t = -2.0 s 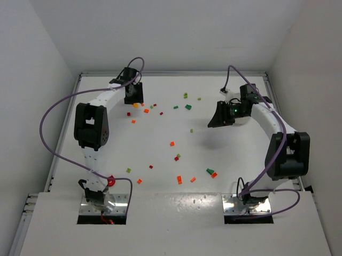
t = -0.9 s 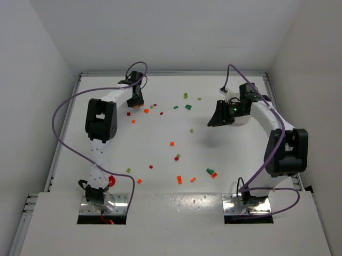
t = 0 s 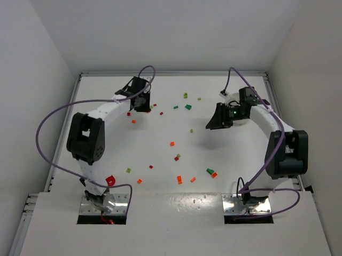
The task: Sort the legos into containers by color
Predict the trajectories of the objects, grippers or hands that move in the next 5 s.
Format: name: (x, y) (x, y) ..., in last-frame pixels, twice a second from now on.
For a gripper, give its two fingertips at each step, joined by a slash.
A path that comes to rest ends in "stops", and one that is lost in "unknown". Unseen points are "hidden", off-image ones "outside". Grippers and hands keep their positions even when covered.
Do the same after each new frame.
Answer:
yellow-orange lego: hidden hidden (174, 120) (179, 124) (181, 126) (182, 128) (205, 120) (237, 112) (239, 113) hidden (239, 112)
robot's left gripper: (147, 110)/(150, 111) (165, 119)/(168, 120) (172, 122)/(174, 123) (178, 127)/(179, 128) (179, 128)/(181, 130) (179, 129)/(181, 131) (163, 116)/(176, 124) (159, 111)/(171, 119) (158, 111)/(169, 118) (157, 111)/(168, 118) (185, 138)/(187, 147)
robot's right gripper: (206, 127)/(209, 128) (198, 122)/(202, 124) (190, 121)/(192, 125) (182, 125)/(184, 129) (179, 124)/(180, 126) (179, 126)/(180, 127) (200, 120)/(201, 120) (231, 106)/(232, 105) (238, 108)/(239, 106) (239, 113)/(244, 106) (240, 112)/(246, 109)

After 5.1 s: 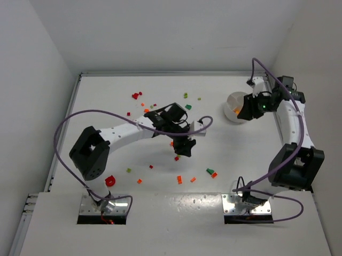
tapered dark green lego: (210, 171) (210, 171) (211, 171) (213, 170) (211, 169) (196, 134) (189, 121) (189, 122) (188, 123) (188, 124) (193, 123)
robot's left gripper: (190, 146)/(190, 155) (206, 163)/(203, 170) (210, 168)/(208, 175) (215, 166)/(212, 174) (214, 168)/(213, 171) (190, 126)/(191, 128) (189, 122)/(189, 124) (189, 122)/(189, 123) (188, 123)/(188, 125) (188, 125)/(188, 127) (187, 121)/(187, 129)
robot's right gripper: (238, 117)/(243, 114) (240, 120)/(243, 121) (246, 116)/(248, 118) (247, 118)/(249, 120) (248, 119)/(250, 121) (232, 122)/(233, 122) (201, 119)/(201, 116) (191, 125)/(191, 124) (189, 126)/(189, 125) stops

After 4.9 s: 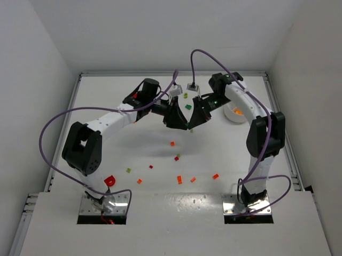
tapered dark green lego: (187, 125) (217, 114) hidden hidden hidden hidden hidden hidden hidden hidden hidden
small dark green lego: hidden (176, 107) (176, 107) (176, 107) (176, 107) (176, 107) hidden hidden hidden (176, 111) (182, 121)
robot's left gripper: (188, 123)/(188, 128) (163, 107)/(172, 115) (152, 102)/(165, 110) (153, 102)/(166, 110) (154, 103)/(167, 109) (157, 105)/(168, 110) (173, 103)/(178, 106) (173, 106)/(178, 109) (176, 107)/(177, 108) (174, 112)/(175, 113) (180, 122)/(181, 124)
robot's right gripper: (188, 128)/(188, 127) (218, 116)/(220, 115) (234, 103)/(236, 102) (259, 102)/(261, 102) (255, 104)/(258, 103) (250, 102)/(255, 101) (240, 104)/(245, 103) (239, 103)/(243, 103) (234, 104)/(237, 104) (206, 115)/(208, 116) (188, 119)/(190, 121)

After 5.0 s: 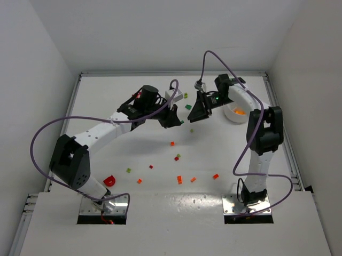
small dark green lego: (182, 122) hidden hidden (196, 122) (240, 101) (256, 101) (255, 103) hidden hidden hidden hidden
robot's left gripper: (180, 122)/(181, 124) (182, 124)/(183, 125) (182, 125)/(183, 126) (175, 116)/(185, 127) (166, 111)/(178, 120) (166, 110)/(178, 119) (165, 109)/(178, 117) (168, 104)/(181, 112) (172, 105)/(184, 112) (176, 106)/(186, 112) (186, 103)/(196, 111)
robot's right gripper: (188, 119)/(190, 121) (183, 122)/(184, 124) (183, 125)/(183, 125) (194, 123)/(194, 123) (245, 97)/(246, 97) (258, 100)/(259, 100) (256, 102)/(257, 102) (252, 101)/(256, 101) (246, 99)/(249, 99) stops

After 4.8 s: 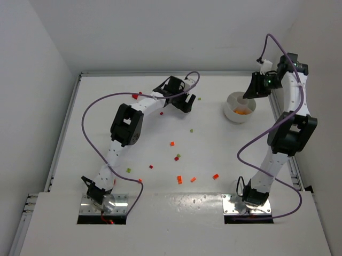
square dark green lego: hidden hidden hidden (182, 103) (163, 96) (161, 96) (161, 96) (161, 96) (185, 96) (226, 94) (238, 98)
robot's left gripper: (181, 103)/(191, 111) (188, 105)/(195, 110) (188, 113)/(191, 115) (183, 97)/(185, 97) (165, 95)/(165, 91) (164, 97)/(164, 92) (164, 97)/(163, 92) (165, 97)/(164, 92) (162, 103)/(162, 88) (140, 81)/(148, 73) (134, 88)/(147, 85)
robot's right gripper: (243, 97)/(247, 98) (243, 98)/(247, 99) (234, 109)/(238, 109) (214, 110)/(221, 107) (183, 100)/(188, 96) (161, 97)/(165, 92) (161, 100)/(165, 95) (161, 97)/(162, 95) (165, 104)/(166, 103) (239, 90)/(241, 90) (257, 103)/(259, 102)

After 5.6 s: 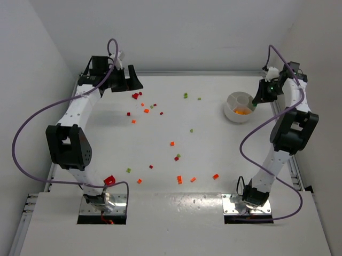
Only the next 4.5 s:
robot's left gripper: (128, 88)/(143, 86) (125, 88)/(140, 88) (121, 87)/(137, 88) (108, 86)/(127, 91) (112, 98)/(128, 104) (110, 117)/(123, 125) (107, 151)/(115, 162) (104, 167)/(111, 177) (105, 170)/(110, 177) (107, 170)/(113, 178)
robot's right gripper: (253, 102)/(256, 102) (252, 102)/(254, 102) (250, 100)/(256, 100) (248, 91)/(266, 85) (236, 115)/(248, 109) (234, 121)/(246, 114) (238, 127)/(251, 124) (238, 129)/(250, 125) (237, 131)/(249, 127) (238, 129)/(250, 124)

